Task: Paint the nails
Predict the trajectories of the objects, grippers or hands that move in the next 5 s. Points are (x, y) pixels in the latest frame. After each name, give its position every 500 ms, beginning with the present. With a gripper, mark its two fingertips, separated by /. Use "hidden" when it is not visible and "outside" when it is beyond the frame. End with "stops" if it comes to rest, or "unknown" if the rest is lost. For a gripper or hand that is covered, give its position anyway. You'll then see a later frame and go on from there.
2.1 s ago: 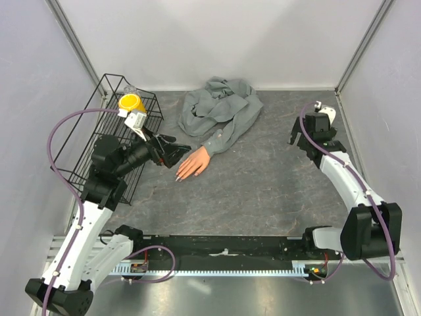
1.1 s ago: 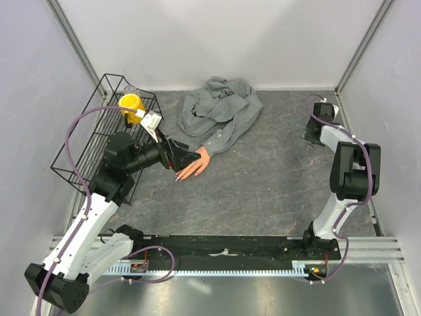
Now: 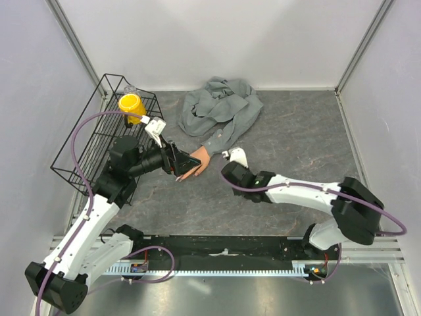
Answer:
clear nail polish bottle: hidden (229, 201) hidden hidden hidden hidden (217, 181) (209, 187) (207, 192) (206, 193) (208, 189)
robot's left gripper: (189, 155)/(200, 161) (190, 166)/(202, 172) (212, 186)/(225, 193) (229, 187)/(241, 194) (229, 189)/(237, 194) (233, 192)/(233, 192) (213, 176)/(213, 176) (205, 181)/(206, 181) (209, 183)/(209, 184) (208, 185)/(209, 185) (200, 175)/(213, 182)
robot's right gripper: (238, 183)/(241, 182) (229, 192)/(240, 189) (252, 175)/(273, 175) (275, 172)/(296, 175) (274, 173)/(295, 176) (264, 177)/(288, 177) (223, 203)/(234, 187) (207, 199)/(212, 185) (202, 196)/(204, 188) stops

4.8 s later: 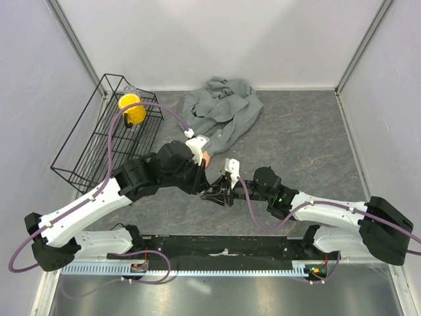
clear nail polish bottle: (205, 194) (212, 184) (217, 189) (222, 195) (227, 200) (225, 201) hidden hidden hidden hidden (218, 190)
black brush cap: hidden (212, 175) (217, 180) (222, 186) (227, 190) (228, 190) hidden hidden hidden hidden (222, 180)
robot's left gripper: (207, 185)/(208, 186) (202, 168)/(212, 174) (219, 166)/(229, 173) (227, 173)/(233, 185) (230, 185)/(229, 198) (234, 191)/(234, 193) (230, 162)/(231, 162) (224, 153)/(235, 158) (208, 161)/(214, 181) (233, 180)/(230, 199) (229, 175)/(230, 177)
robot's right gripper: (201, 196)/(202, 191) (206, 186)/(208, 181) (215, 183)/(217, 179) (216, 193)/(217, 188) (219, 204)/(218, 198) (219, 204)/(218, 198) (215, 173)/(218, 168) (217, 168)/(221, 164) (217, 196)/(217, 190) (216, 209)/(214, 203) (211, 189)/(211, 183)

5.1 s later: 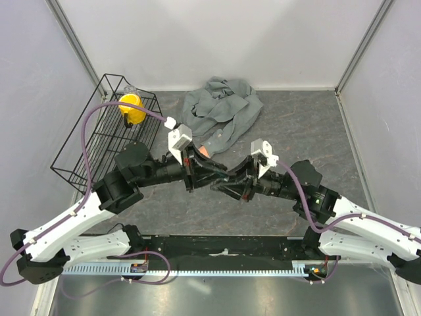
clear nail polish bottle: (217, 184) hidden (228, 184) (221, 206) (220, 201) hidden hidden hidden (221, 203) (218, 198) hidden
black brush cap: (221, 174) hidden (230, 174) (221, 195) (224, 191) hidden (218, 159) (220, 170) (221, 187) (222, 187) hidden
robot's left gripper: (229, 171)/(230, 173) (228, 151)/(231, 152) (209, 158)/(218, 176) (231, 180)/(226, 200) (230, 190)/(229, 192) (226, 140)/(227, 141) (219, 146)/(232, 155) (215, 163)/(217, 182) (225, 183)/(221, 196) (229, 189)/(228, 191) (224, 141)/(225, 141)
robot's right gripper: (210, 185)/(211, 180) (218, 163)/(223, 161) (219, 185)/(221, 180) (214, 213)/(213, 207) (215, 206)/(214, 200) (211, 156)/(215, 153) (208, 172)/(211, 167) (213, 196)/(213, 190) (216, 207)/(214, 202) (212, 204)/(211, 198) (208, 157)/(212, 154)

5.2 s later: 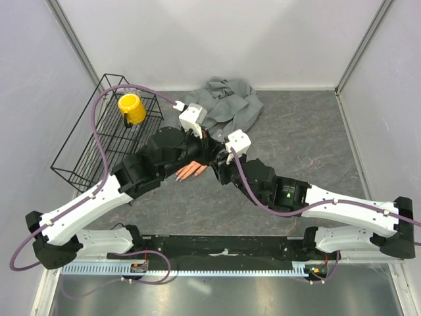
clear nail polish bottle: hidden hidden (225, 204) (220, 207) hidden (218, 174) (221, 189) (221, 201) hidden hidden (223, 178)
black brush cap: hidden hidden (224, 194) (222, 195) hidden (218, 162) (220, 177) (223, 190) hidden hidden (222, 166)
robot's left gripper: (222, 144)/(224, 144) (206, 154)/(217, 173) (227, 175)/(225, 199) (232, 191)/(231, 195) (227, 146)/(227, 146) (216, 149)/(229, 156) (213, 170)/(216, 193) (229, 182)/(227, 201) (228, 161)/(228, 162) (232, 147)/(233, 147) (218, 153)/(230, 170)
robot's right gripper: (210, 159)/(214, 156) (210, 183)/(212, 178) (215, 210)/(215, 204) (214, 206)/(214, 200) (210, 161)/(214, 157) (214, 164)/(217, 161) (213, 199)/(213, 194) (215, 211)/(214, 205) (211, 177)/(213, 173) (219, 162)/(224, 159) (215, 181)/(218, 176)

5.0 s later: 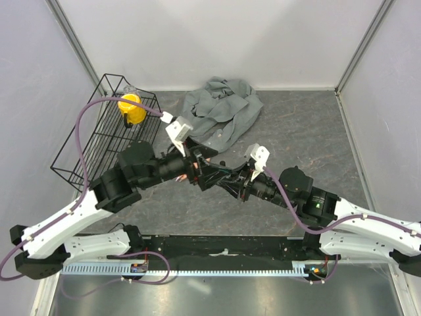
clear nail polish bottle: (223, 176) (223, 190) hidden hidden (223, 178) (220, 187) (220, 191) (220, 192) (219, 190) (218, 186) (217, 185)
black brush cap: (222, 165) (224, 179) hidden hidden (222, 167) (219, 181) (219, 185) (219, 185) (218, 184) (216, 179) (214, 176)
robot's left gripper: (219, 152)/(232, 169) (228, 172)/(228, 186) (228, 164)/(228, 164) (227, 152)/(227, 152) (213, 156)/(226, 171) (217, 163)/(227, 174) (219, 175)/(225, 181) (222, 178)/(224, 179) (221, 178)/(222, 179) (217, 170)/(218, 172) (216, 168)/(218, 169)
robot's right gripper: (216, 179)/(218, 175) (216, 201)/(216, 195) (211, 180)/(214, 175) (216, 167)/(221, 164) (216, 182)/(218, 178) (213, 192)/(214, 187) (213, 195)/(215, 190) (214, 195)/(216, 190) (214, 194)/(215, 189) (212, 187)/(214, 183) (212, 188)/(214, 184)

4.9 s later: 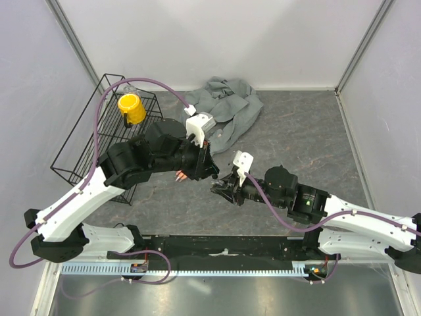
clear nail polish bottle: (217, 184) (217, 185) (216, 186) (216, 186) (222, 186) (245, 170) (251, 156) (251, 150) stops
black brush cap: (214, 176) (213, 175) (212, 174) (211, 172) (205, 166) hidden hidden hidden hidden hidden hidden
robot's left gripper: (216, 169)/(218, 170) (214, 166)/(216, 167) (213, 165)/(215, 166) (213, 165)/(214, 166) (204, 157)/(206, 157) (184, 163)/(186, 163) (171, 170)/(172, 170) (176, 170)/(178, 169) stops
robot's right gripper: (212, 188)/(214, 183) (212, 189)/(214, 185) (211, 191)/(213, 186) (211, 191)/(213, 186) (215, 191)/(217, 187) (238, 173)/(241, 170) (245, 157)/(249, 154) (246, 151)/(250, 148) stops

